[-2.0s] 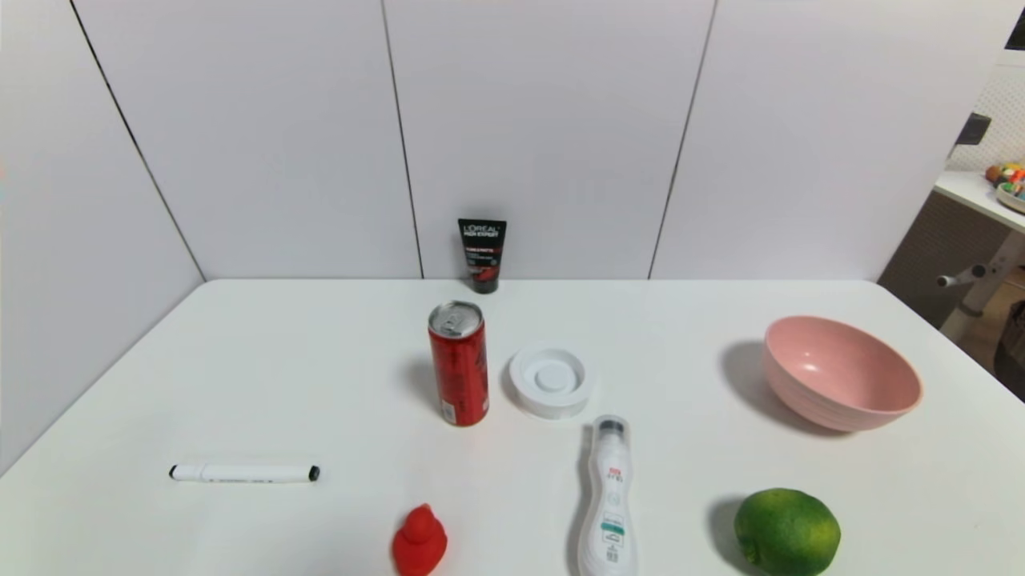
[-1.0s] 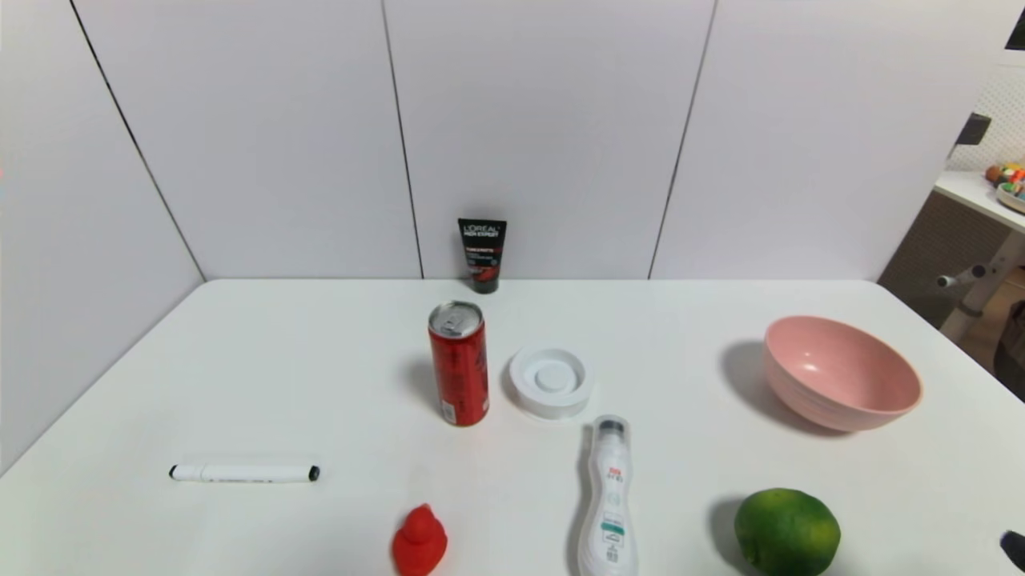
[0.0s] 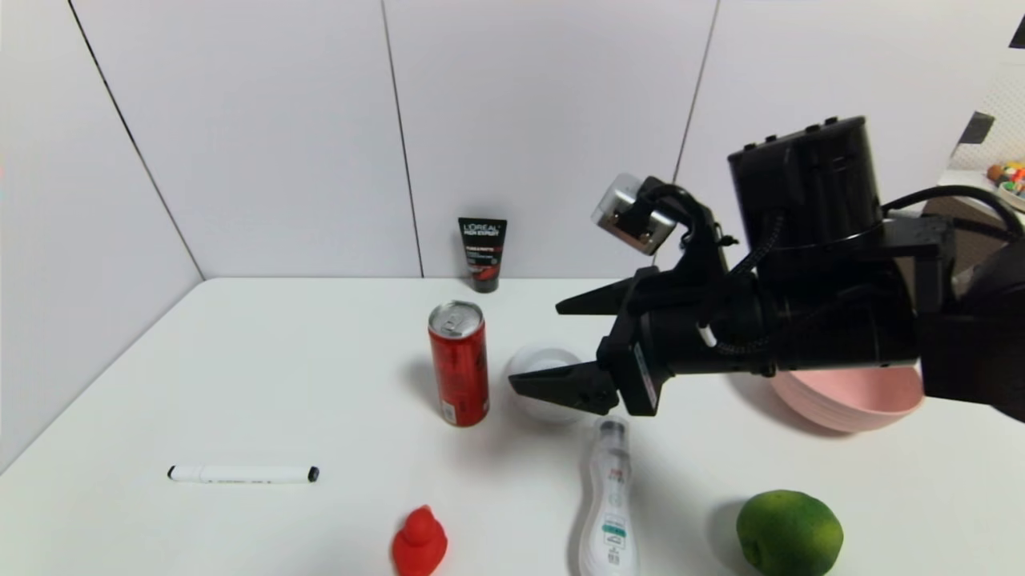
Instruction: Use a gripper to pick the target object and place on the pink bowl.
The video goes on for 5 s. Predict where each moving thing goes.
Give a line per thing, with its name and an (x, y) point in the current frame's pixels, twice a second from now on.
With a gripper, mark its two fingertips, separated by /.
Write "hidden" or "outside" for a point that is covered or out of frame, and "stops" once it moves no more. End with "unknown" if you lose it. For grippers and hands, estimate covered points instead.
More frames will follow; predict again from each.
red soda can: (460, 363) (460, 363) (460, 363) (460, 363) (460, 363) (460, 363) (462, 362) (468, 348) (473, 332) (510, 291) (657, 238)
black robot gripper: (508, 379)/(556, 307) (476, 383)/(527, 317) (445, 386)/(497, 328) (419, 387)/(473, 335) (414, 380)/(468, 330) (415, 372)/(468, 325) (416, 371)/(466, 326) (420, 357)/(471, 315) (425, 340)/(476, 303) (459, 300)/(503, 270) (601, 244)/(636, 223)

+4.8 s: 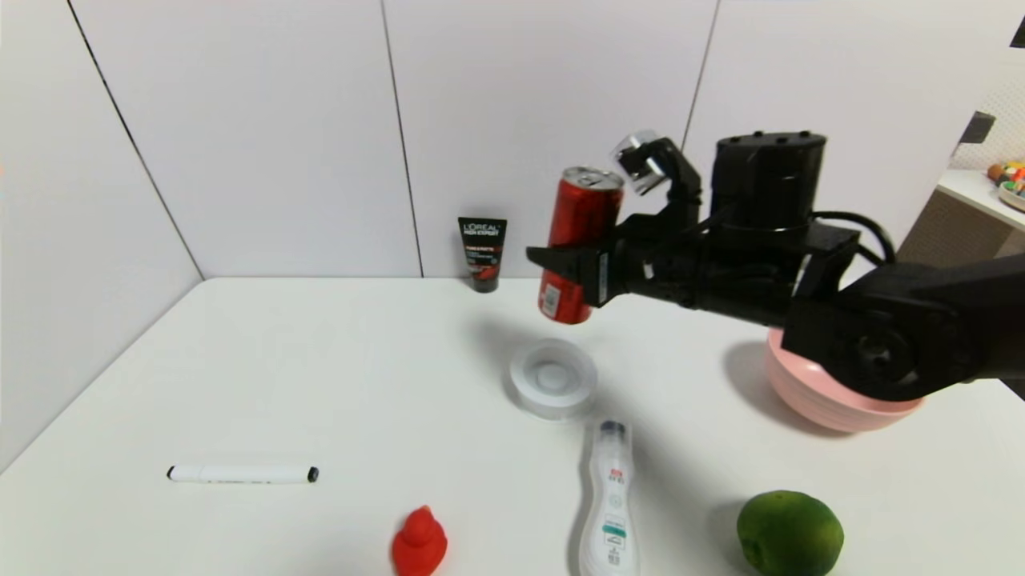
red soda can: (578, 245) (776, 227) (871, 256) (875, 292) (864, 306) (849, 316) (837, 329) (836, 335) (825, 336) (828, 337) (836, 339)
black robot gripper: (525, 253)/(562, 229) (715, 231)/(748, 215) (805, 256)/(842, 236) (810, 288)/(849, 268) (802, 301)/(840, 281) (790, 312)/(830, 290) (782, 328)/(821, 304) (772, 337)/(822, 308) (766, 338)/(818, 306) (765, 332)/(820, 302) (770, 326)/(829, 298)

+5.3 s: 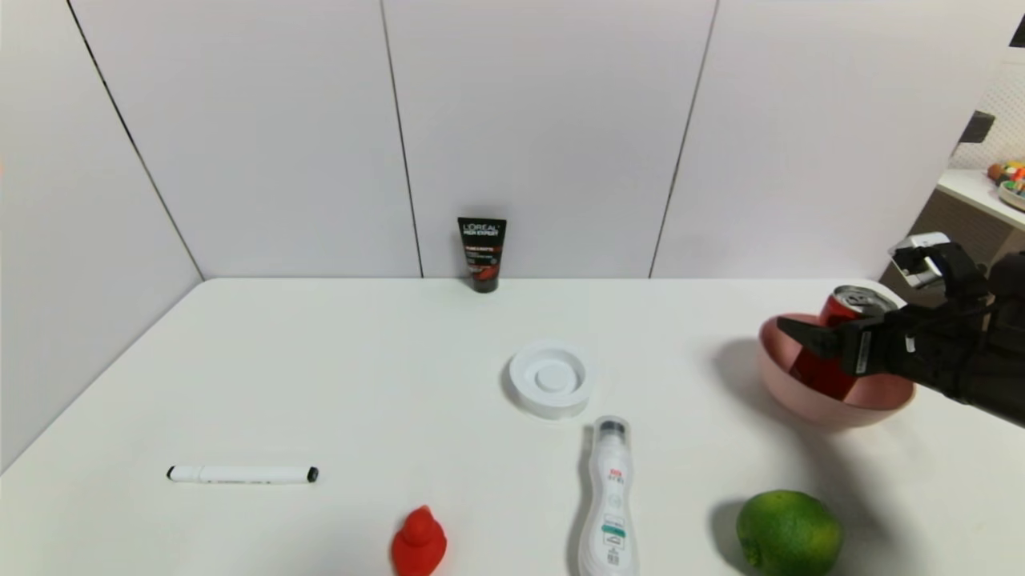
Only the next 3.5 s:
black robot gripper: (777, 322)/(838, 296) (808, 325)/(877, 311) (871, 368)/(956, 354) (960, 469)/(1014, 455) (991, 547)/(1023, 532) outside outside outside

